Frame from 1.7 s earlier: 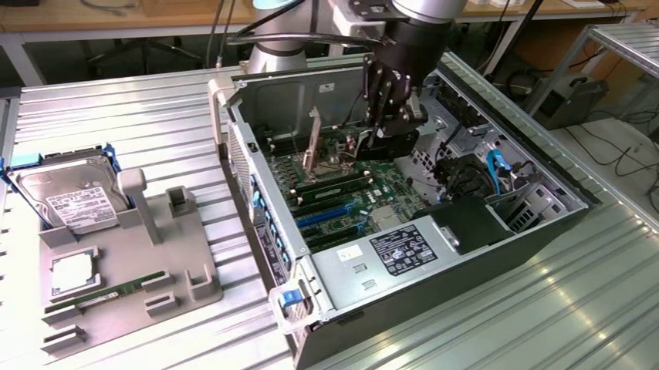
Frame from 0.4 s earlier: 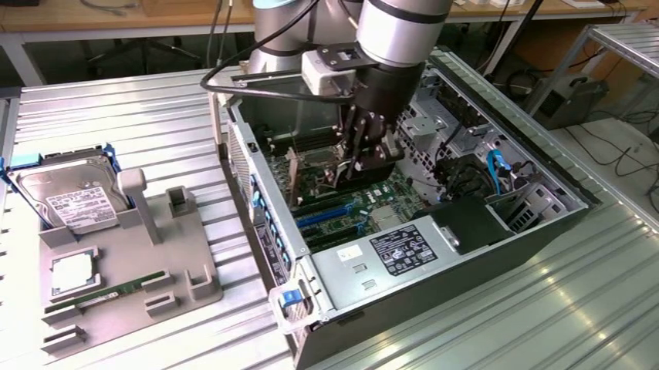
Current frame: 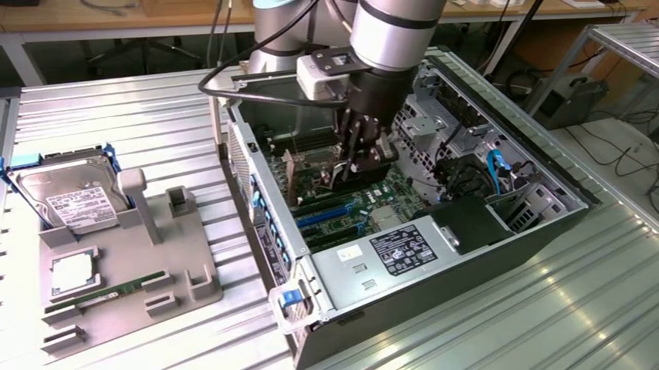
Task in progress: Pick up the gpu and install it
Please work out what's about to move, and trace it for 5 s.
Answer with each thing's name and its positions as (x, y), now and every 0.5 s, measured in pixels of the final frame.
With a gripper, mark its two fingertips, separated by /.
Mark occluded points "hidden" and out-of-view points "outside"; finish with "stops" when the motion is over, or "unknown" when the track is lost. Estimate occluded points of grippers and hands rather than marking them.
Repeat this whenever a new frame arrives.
graphics card with black heatsink: (342, 177) (337, 182) (333, 186) (332, 190) (330, 192) (330, 194) (329, 198) (328, 202) stops
gripper: (344, 169)/(349, 177) (339, 173)/(343, 181) (337, 177)/(342, 185) (337, 180)/(342, 188) (336, 183)/(341, 191) (335, 185)/(340, 193) (334, 189)/(339, 197) (332, 191)/(337, 199) (330, 191)/(335, 199) stops

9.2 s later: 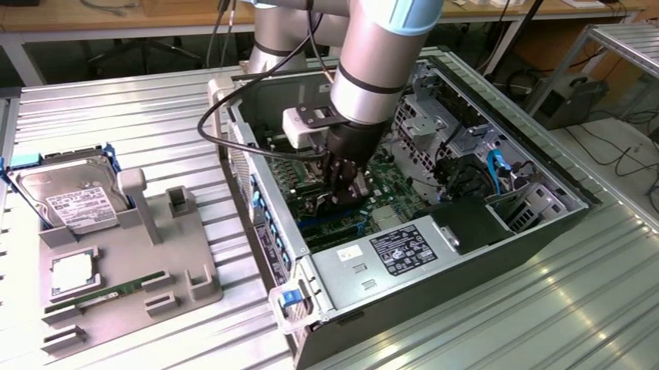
gripper: (325, 198)/(330, 207) (325, 200)/(329, 208) (325, 199)/(329, 208) (323, 196)/(331, 211) (324, 191)/(332, 207) (326, 181)/(335, 196) (326, 177)/(334, 193) (328, 182)/(330, 185) (326, 186)/(326, 187) (325, 189)/(325, 190) (325, 192)/(325, 192)

